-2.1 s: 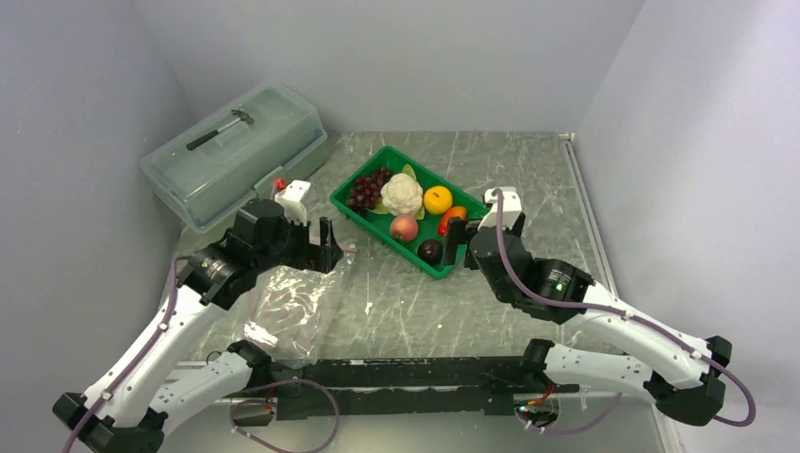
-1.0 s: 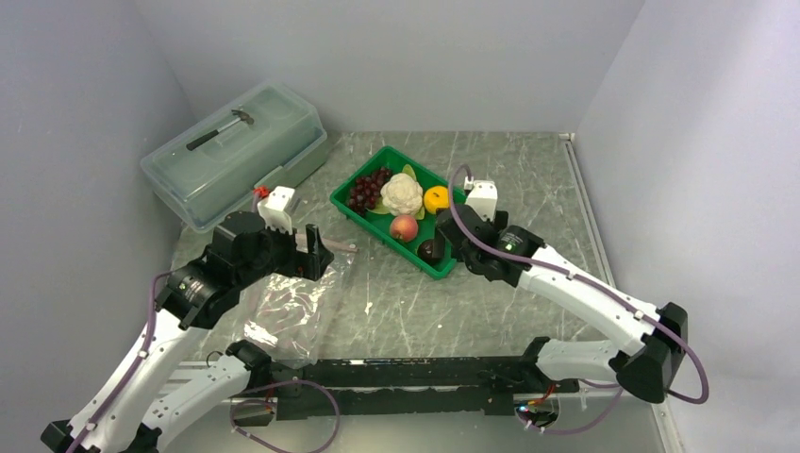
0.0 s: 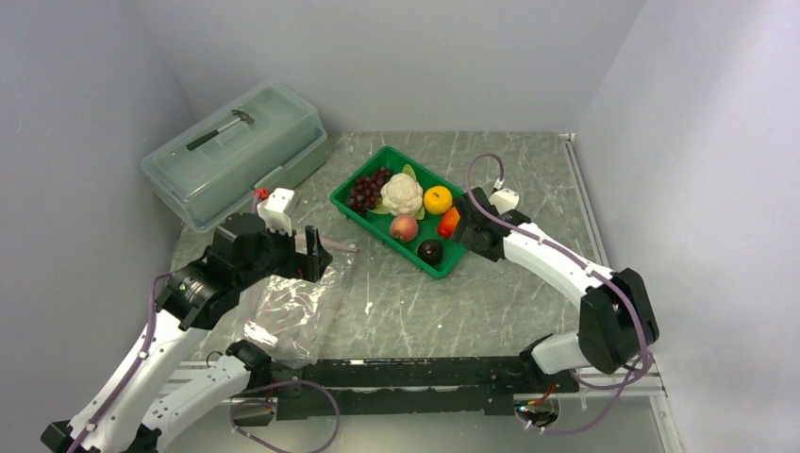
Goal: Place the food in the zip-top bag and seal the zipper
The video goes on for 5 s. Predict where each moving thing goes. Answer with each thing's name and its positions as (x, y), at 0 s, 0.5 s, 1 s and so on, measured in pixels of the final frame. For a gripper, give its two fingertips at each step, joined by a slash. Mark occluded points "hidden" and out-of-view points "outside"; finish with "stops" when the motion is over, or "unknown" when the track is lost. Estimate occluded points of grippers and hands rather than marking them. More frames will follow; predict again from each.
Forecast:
green plastic tray: (409, 212) (409, 212) (410, 213) (412, 216) (437, 221) (460, 219) stops
bunch of red grapes: (369, 190) (369, 190) (370, 191) (372, 194) (402, 190) (429, 184) stops
white cauliflower: (401, 194) (401, 194) (402, 195) (405, 198) (432, 200) (456, 198) stops
round yellow-orange fruit: (438, 199) (438, 199) (439, 200) (441, 204) (466, 214) (488, 218) (488, 218) (488, 218) hidden (488, 218) (488, 218)
pink peach: (404, 228) (404, 228) (404, 229) (406, 231) (425, 233) (442, 228) (442, 228) (442, 228) (442, 228) hidden hidden
dark purple plum: (430, 252) (430, 252) (431, 253) (432, 256) (445, 262) (455, 262) stops
red-orange mango: (452, 222) (452, 222) (453, 223) (455, 226) (473, 240) (490, 245) stops
robot's right gripper: (463, 238)/(486, 250) (463, 239)/(478, 247) (468, 242)/(470, 244) (473, 248)/(474, 249) (490, 265)/(491, 267) (497, 269)/(497, 271) (494, 258)/(501, 272) (472, 232)/(490, 240) (427, 226)/(447, 224) (419, 242)/(436, 239) (422, 247)/(430, 245)

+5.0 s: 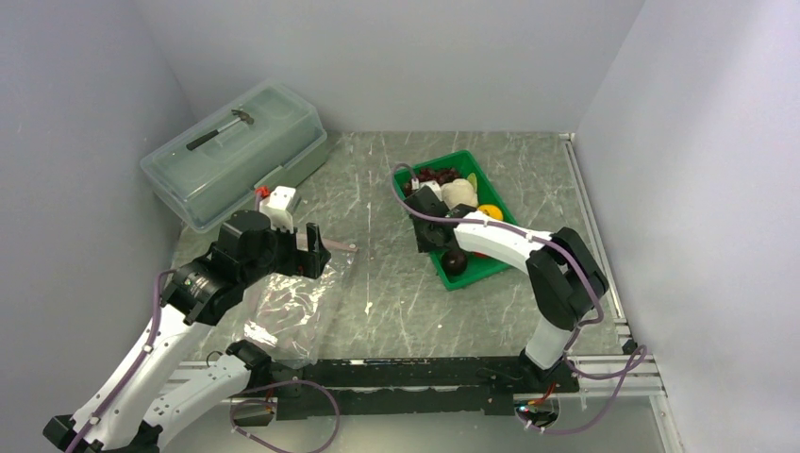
green plastic tray: (460, 219) (466, 227) (476, 230) stops
bunch of red grapes: (429, 184) (449, 186) (459, 189) stops
white cauliflower: (456, 198) (467, 206) (475, 211) stops
round yellow-orange fruit: (488, 218) hidden hidden hidden hidden hidden hidden (502, 243) hidden hidden (502, 243)
red-orange mango: (490, 245) (487, 263) stops
clear zip-top bag: (298, 298) (298, 298) (298, 298) (298, 298) (298, 298) (298, 299) (301, 300) (316, 297) (337, 291) (351, 292) (356, 296)
robot's left gripper: (292, 246)/(329, 254) (292, 246)/(329, 254) (293, 249)/(330, 257) (298, 269)/(333, 271) (305, 291)/(338, 289) (311, 303)/(334, 303) (323, 302)/(323, 302) (337, 299)/(337, 299) (344, 295)/(344, 295) (353, 298)/(353, 298) (357, 305)/(357, 305)
robot's right gripper: (424, 247)/(429, 245) (426, 245)/(428, 245) (423, 245)/(441, 245) (426, 232)/(448, 232) (426, 247)/(448, 246) (424, 250)/(446, 249) (423, 251)/(444, 250) (420, 251)/(441, 250) (420, 248)/(441, 246) (422, 241)/(443, 242) (420, 226)/(439, 231)

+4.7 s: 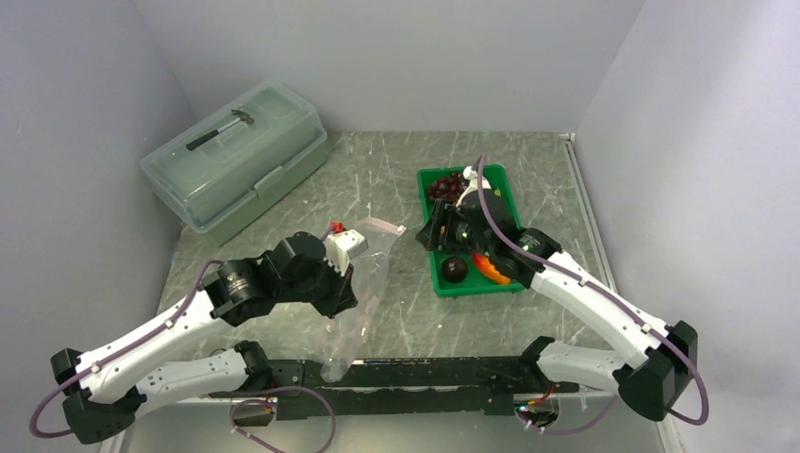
clear zip-top bag: (355, 294) (356, 297) (358, 298) (358, 299) (359, 299) (367, 288) (368, 267) (369, 258) (368, 254) stops
robot's left gripper: (356, 302)/(356, 302) (358, 305)/(358, 305) (359, 307)/(359, 307) (359, 308)/(359, 308) (359, 308)/(359, 308) (345, 292)/(364, 310) (333, 257)/(366, 277) (330, 233)/(370, 244) (322, 220)/(364, 223) (322, 210)/(364, 209) (322, 214)/(358, 211)
robot's right gripper: (419, 236)/(439, 237) (405, 222)/(422, 227) (388, 222)/(404, 228) (375, 238)/(388, 242) (379, 242)/(379, 242) (380, 227)/(380, 227) (380, 210)/(380, 210) (376, 205)/(376, 205) (376, 211)/(376, 210) (370, 218)/(370, 218) (369, 219)/(369, 219)

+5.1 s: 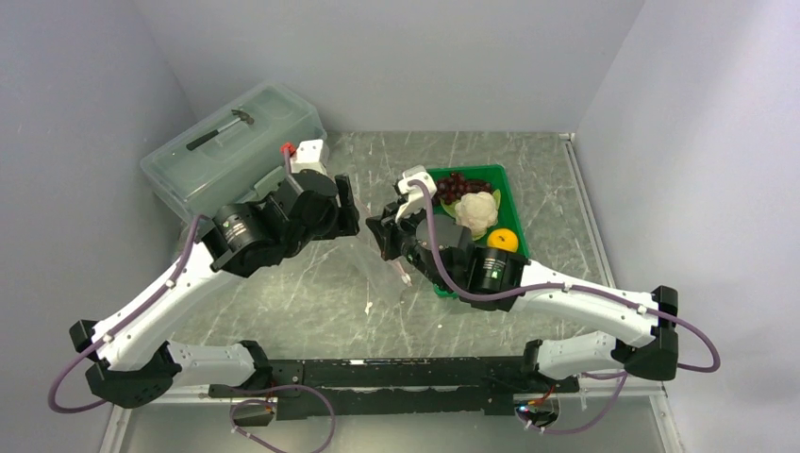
clear zip-top bag: (365, 252) (361, 250) (358, 250) (350, 249) (345, 236) (344, 237) (340, 246) (328, 258) stops
robot's left gripper: (323, 217)/(357, 214) (337, 226)/(363, 225) (338, 230)/(358, 229) (343, 229)/(343, 229) (322, 221)/(322, 221) (321, 227)/(321, 227) (328, 237)/(328, 237) stops
robot's right gripper: (368, 219)/(369, 219) (365, 219)/(365, 219) (362, 220)/(363, 220) (366, 217)/(366, 217) (374, 222)/(375, 222) (382, 227)/(383, 227) (382, 238)/(387, 238) (387, 232)/(405, 233) (429, 222)/(458, 224) (449, 221)/(482, 225) (446, 199)/(475, 209)

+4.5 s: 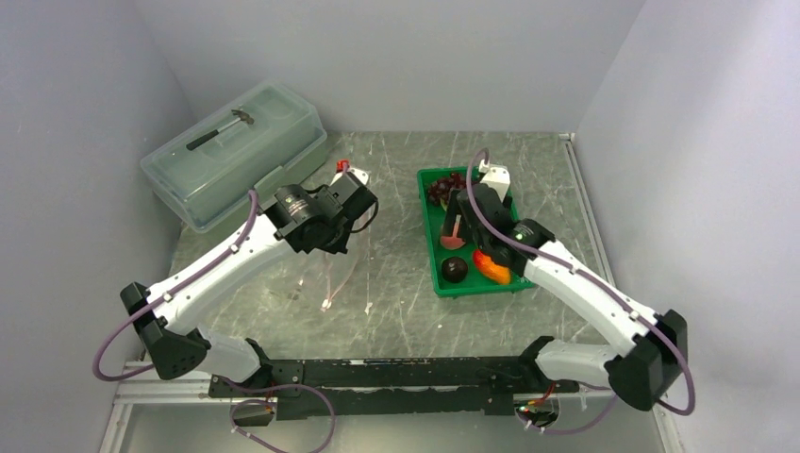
bunch of red grapes: (459, 189) (456, 190) (453, 191) (451, 191) (451, 193) (452, 189) (453, 185) (457, 183) (461, 182) (450, 189) (436, 200)
clear zip-top bag: (326, 259) (326, 260) (325, 260) (325, 260) (325, 260) (324, 261) (324, 261) (326, 260) (330, 259) (343, 255) (349, 253)
robot's left gripper: (331, 241)/(331, 241) (330, 240)/(330, 240) (333, 241)/(333, 241) (333, 242)/(333, 242) (335, 242)/(335, 242) (334, 243)/(334, 243) (334, 243)/(334, 243) (334, 243)/(334, 243) (341, 243)/(341, 243) (353, 241)/(353, 241) (362, 242)/(362, 242)
robot's right gripper: (450, 220)/(483, 225) (445, 197)/(474, 208) (444, 174)/(468, 192) (444, 167)/(463, 187) (444, 183)/(461, 200) (449, 191)/(451, 193) (455, 187)/(456, 187) (468, 180)/(468, 181) (471, 177)/(472, 177) (459, 184)/(460, 185) (449, 186)/(450, 186)

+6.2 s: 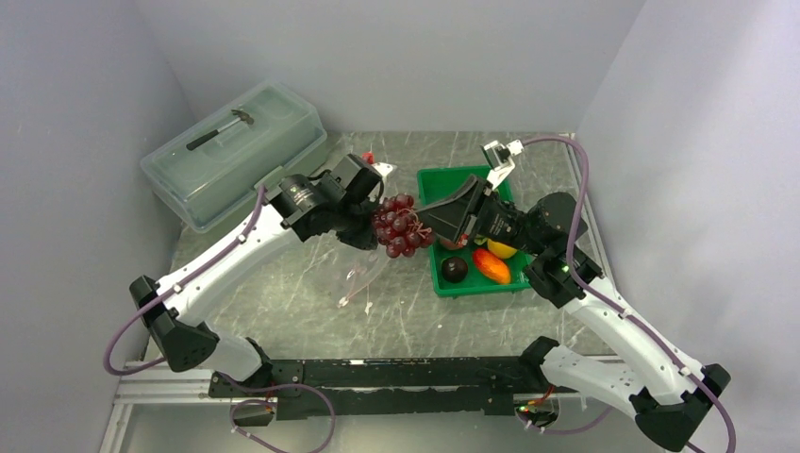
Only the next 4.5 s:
bunch of red grapes: (401, 225) (398, 230) (394, 234) (379, 246) (370, 254) (369, 257) (368, 256) (363, 260) (359, 264) (355, 263)
robot's left gripper: (376, 246)/(376, 246) (381, 247)/(381, 247) (378, 244)/(378, 244) (366, 245)/(366, 245) (359, 244)/(359, 244) (363, 240)/(363, 240) (363, 240)/(363, 240) (360, 244)/(360, 244) (359, 242)/(359, 242) (340, 230)/(340, 230)
robot's right gripper: (406, 214)/(406, 214) (403, 217)/(403, 217) (395, 222)/(396, 222) (382, 234)/(383, 234) (372, 242)/(373, 242) (373, 251)/(373, 251) (368, 245)/(368, 245) (352, 263)/(374, 248) (389, 232)/(414, 219) (409, 229)/(440, 221)

